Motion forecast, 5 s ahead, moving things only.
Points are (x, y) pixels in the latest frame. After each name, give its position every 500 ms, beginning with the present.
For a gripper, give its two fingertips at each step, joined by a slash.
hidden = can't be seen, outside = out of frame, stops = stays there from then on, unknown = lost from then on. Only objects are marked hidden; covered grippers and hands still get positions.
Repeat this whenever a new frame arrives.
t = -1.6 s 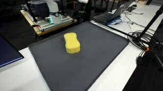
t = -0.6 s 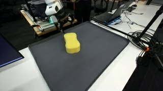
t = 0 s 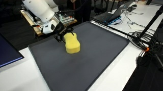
gripper: (65, 42)/(73, 36) (65, 48)/(73, 42) (67, 51)/(74, 45) (69, 49)/(72, 46) (70, 47)/(71, 47) (70, 47)/(71, 46) (70, 47)/(71, 46) (70, 47)/(71, 46) (69, 48)/(72, 45) (66, 50)/(72, 43) (59, 49)/(68, 43)

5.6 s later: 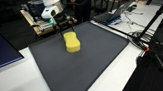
gripper: (63, 36)/(73, 32) (71, 31)/(82, 28) (71, 34)/(82, 34) (74, 34)/(84, 36) (75, 33)/(84, 36) (73, 31)/(82, 35) (73, 33)/(84, 37) (70, 41)/(82, 42) (67, 50)/(79, 46) (66, 57)/(76, 49) (64, 58)/(71, 48)

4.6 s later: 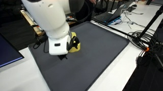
gripper: (66, 58)/(75, 49) (63, 57)/(70, 47) (60, 57)/(67, 47) (59, 55)/(65, 46) (56, 48)/(63, 40) (52, 41)/(59, 34) (48, 37)/(55, 32) (47, 33)/(55, 29) (49, 28)/(58, 24) (56, 19)/(64, 16) (60, 15)/(67, 12)

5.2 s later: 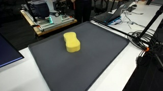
gripper: (60, 15)/(67, 12) (69, 10)/(74, 8) (78, 7)/(82, 5) (84, 9)/(89, 8) (85, 14)/(92, 14) (83, 20)/(91, 21) (81, 29)/(91, 28) (79, 36)/(88, 34) (71, 36)/(79, 34) (68, 36)/(76, 35) (68, 36)/(76, 36)

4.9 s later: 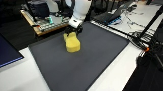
gripper: (68, 36)/(76, 36) (69, 39)/(78, 39) (69, 42)/(78, 42) (67, 39)/(76, 39) (69, 38)/(78, 37) (70, 39)/(78, 38) (70, 41)/(77, 41) (71, 42)/(75, 43) (72, 43)/(73, 43) stops

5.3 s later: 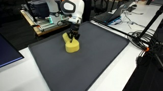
gripper: (72, 43)/(73, 43) (72, 43)/(73, 43) (70, 42)/(75, 42) (68, 41)/(76, 41) (67, 39)/(75, 39) (67, 36)/(75, 36) (65, 34)/(74, 32) (64, 32)/(75, 29) (63, 37)/(74, 33) (60, 40)/(71, 37) (56, 42)/(66, 39)

